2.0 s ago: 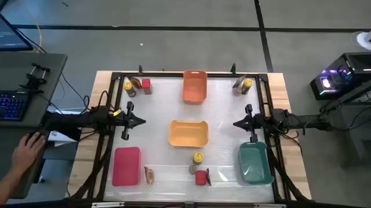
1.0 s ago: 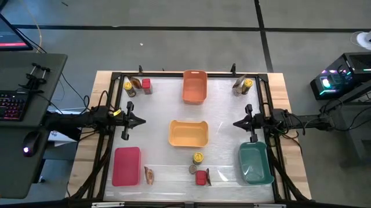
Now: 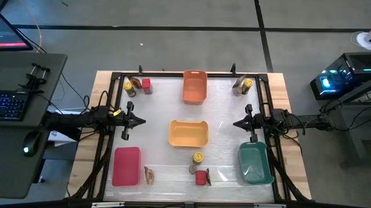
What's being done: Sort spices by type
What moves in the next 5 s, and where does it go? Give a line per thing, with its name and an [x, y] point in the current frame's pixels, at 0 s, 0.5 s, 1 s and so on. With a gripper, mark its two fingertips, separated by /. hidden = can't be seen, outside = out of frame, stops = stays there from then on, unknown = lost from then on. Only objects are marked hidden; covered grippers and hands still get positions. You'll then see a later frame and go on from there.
dark spice packet: [209, 177] [209, 177] [209, 177] [209, 177] [209, 177] [209, 177] [209, 177] [209, 177] [209, 177] [215, 177] [235, 170]
robot's right gripper: [233, 125]/[233, 125] [233, 125]/[233, 125] [233, 125]/[233, 125] [267, 102]/[267, 102] [231, 116]/[230, 116] [222, 162]/[225, 157] [208, 172]/[216, 169] [207, 178]/[215, 174] [209, 175]/[213, 173] [216, 174]/[216, 174] [244, 165]/[244, 165]

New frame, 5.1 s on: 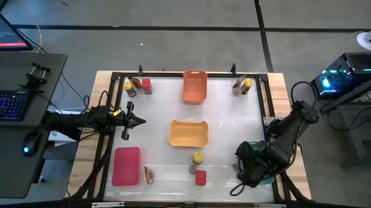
dark spice packet: [239, 168] hidden hidden hidden hidden hidden hidden hidden [250, 153] stops
robot's left gripper: [146, 122]/[146, 122] [146, 122]/[146, 122] [146, 122]/[146, 122] [146, 122]/[146, 122] [146, 122]/[146, 122] [146, 122]/[146, 122] [146, 122]/[146, 122] [146, 122]/[146, 122] [146, 121]/[146, 121] [133, 108]/[133, 108] [142, 96]/[142, 96]
robot's right gripper: [248, 164]/[248, 164] [260, 154]/[260, 154] [257, 152]/[257, 152] [253, 151]/[253, 151] [253, 152]/[253, 152] [253, 152]/[252, 151] [256, 155]/[256, 149] [223, 159]/[224, 154] [188, 161]/[188, 155] [185, 121]/[187, 117] [217, 97]/[222, 95]

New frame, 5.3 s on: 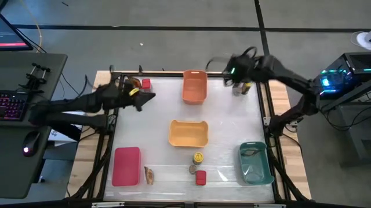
brown spice packet: [239, 81] [239, 81] [239, 81] [239, 81] [235, 77] [229, 92] [235, 114] [245, 137] [254, 161] [253, 162] [251, 158]
robot's left gripper: [156, 93]/[156, 93] [155, 83]/[155, 83] [153, 77]/[153, 77] [151, 73]/[151, 73] [150, 73]/[151, 73] [151, 72]/[152, 73] [156, 71]/[157, 71] stops
robot's right gripper: [237, 75]/[242, 74] [245, 75]/[250, 76] [241, 75]/[245, 77] [239, 77]/[243, 80] [236, 74]/[236, 74] [228, 86]/[228, 86] [238, 132]/[238, 132] [258, 158]/[258, 158] [257, 164]/[257, 164] [254, 159]/[254, 159] [251, 155]/[251, 155]

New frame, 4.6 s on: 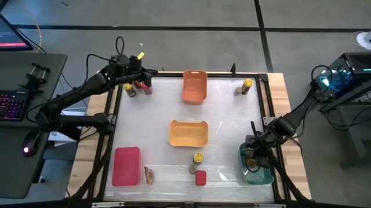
robot's left gripper: [157, 71]/[157, 71] [157, 71]/[157, 71] [157, 71]/[157, 71] [157, 71]/[157, 71] [157, 71]/[157, 71] [147, 74]/[150, 76] [130, 80]/[137, 85] [134, 72]/[137, 79] [132, 73]/[134, 80] [132, 74]/[134, 81] [132, 78]/[132, 78]
robot's right gripper: [254, 159]/[254, 159] [252, 156]/[252, 156] [253, 156]/[253, 156] [253, 161]/[253, 157] [256, 157]/[256, 152] [237, 136]/[238, 131] [216, 107]/[218, 104] [207, 109]/[209, 106] stops

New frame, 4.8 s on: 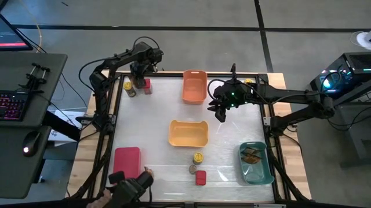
reddish-brown spice packet: [135, 82] [135, 81] [135, 80] [135, 80] [135, 80] [135, 80] [135, 80] [135, 80] [140, 77] [159, 79] [200, 113]
robot's left gripper: [132, 76]/[133, 79] [133, 71]/[133, 71] [137, 58]/[138, 59] [134, 61]/[139, 66] [130, 73]/[136, 79] [131, 73]/[137, 78] [130, 79]/[134, 83] [133, 78]/[135, 79] [135, 70]/[135, 70] [157, 79]/[157, 79] [193, 111]/[193, 111]
robot's right gripper: [208, 109]/[209, 105] [207, 107]/[208, 103] [215, 102]/[215, 97] [214, 102]/[215, 98] [213, 104]/[214, 100] [211, 105]/[212, 101] [211, 105]/[212, 101] [211, 105]/[212, 101] [211, 104]/[212, 100] [216, 97]/[217, 93] [222, 119]/[221, 115]

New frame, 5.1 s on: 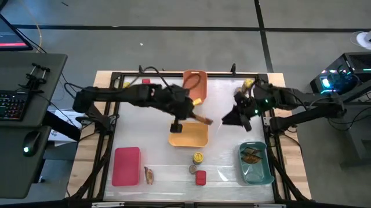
reddish-brown spice packet: [203, 120] [216, 143] [221, 145] [220, 143] [215, 142] stops
robot's left gripper: [195, 118]/[195, 118] [207, 139]/[207, 139] [220, 147]/[220, 147] [216, 136]/[216, 136] [213, 140]/[212, 141] [211, 136]/[209, 141] [194, 127]/[193, 134] [181, 121]/[181, 128] [167, 120]/[169, 126] stops
robot's right gripper: [222, 125]/[222, 122] [224, 132]/[224, 129] [233, 137]/[232, 133] [235, 138]/[236, 134] [235, 137]/[236, 133] [234, 137]/[235, 133] [229, 138]/[229, 134] [220, 154]/[220, 146] [215, 149]/[217, 139] [214, 145]/[217, 136] [216, 145]/[216, 144]

